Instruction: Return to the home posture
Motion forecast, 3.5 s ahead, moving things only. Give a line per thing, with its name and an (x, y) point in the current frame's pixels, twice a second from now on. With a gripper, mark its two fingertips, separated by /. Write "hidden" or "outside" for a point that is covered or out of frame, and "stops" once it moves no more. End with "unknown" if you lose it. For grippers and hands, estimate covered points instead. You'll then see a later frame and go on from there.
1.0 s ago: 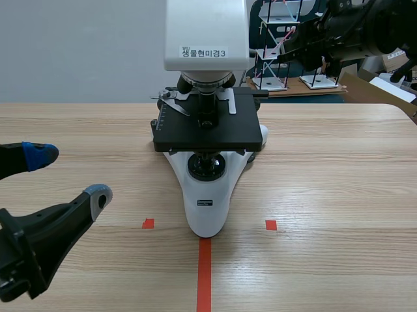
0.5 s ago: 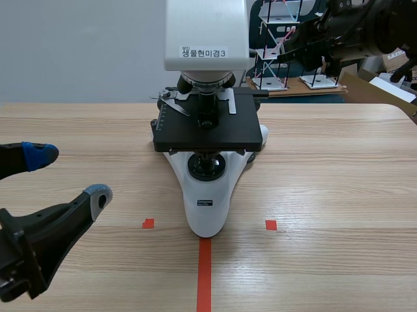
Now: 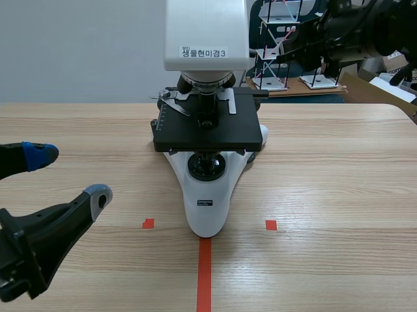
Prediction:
right gripper: (287, 44)/(282, 47) (324, 59)/(309, 63) (376, 99)/(322, 129) (369, 150)/(309, 184) (367, 153)/(308, 188) stops

